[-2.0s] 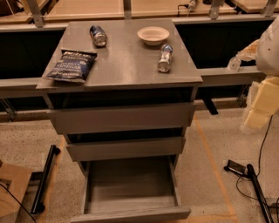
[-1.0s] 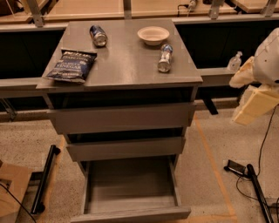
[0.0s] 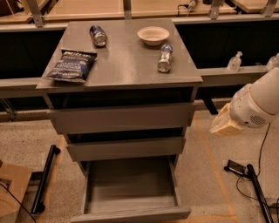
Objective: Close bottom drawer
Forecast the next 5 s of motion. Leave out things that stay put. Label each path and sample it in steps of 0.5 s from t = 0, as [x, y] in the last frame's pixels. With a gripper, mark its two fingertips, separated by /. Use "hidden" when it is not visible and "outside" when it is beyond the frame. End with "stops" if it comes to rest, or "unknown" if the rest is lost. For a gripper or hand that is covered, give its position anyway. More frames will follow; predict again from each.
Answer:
robot gripper with yellow fingers: [211, 128]/[212, 132] [197, 155]/[198, 158] [188, 196]/[189, 199] [184, 198]/[185, 200] [180, 201]/[182, 204] [177, 207]/[178, 210] [176, 210]/[177, 213] [174, 212]/[175, 215] [173, 215]/[175, 218] [171, 218]/[173, 221] [170, 216]/[172, 219]

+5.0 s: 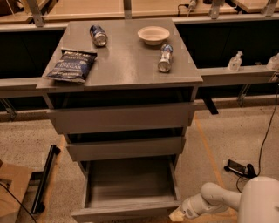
gray wooden drawer: [130, 186] [130, 186] [130, 186] [130, 186] [130, 186] [130, 186] [130, 186] [130, 183] [130, 179] [129, 164] [129, 163]
robot gripper with yellow fingers: [170, 216]/[172, 219] [163, 207]/[165, 210] [158, 200]/[160, 204] [151, 190]/[153, 193] [153, 193]/[156, 196] [160, 201]/[162, 204] [167, 209]/[170, 213] [171, 213]/[173, 216] [171, 210]/[173, 213] [160, 196]/[162, 199] [155, 193]/[157, 196]

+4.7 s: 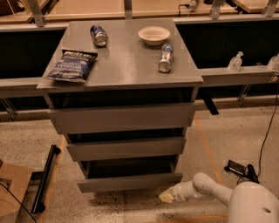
gray wooden drawer: [129, 163] [129, 163] [129, 162] [129, 160] [129, 156] stops
robot gripper with yellow fingers: [159, 196]/[161, 199] [153, 191]/[155, 194] [146, 185]/[148, 188] [141, 179]/[142, 182] [139, 172]/[141, 176] [146, 162]/[146, 165] [146, 161]/[146, 164] [145, 166]/[146, 168] [148, 173]/[149, 176] [149, 180]/[150, 183] [150, 179]/[150, 181]

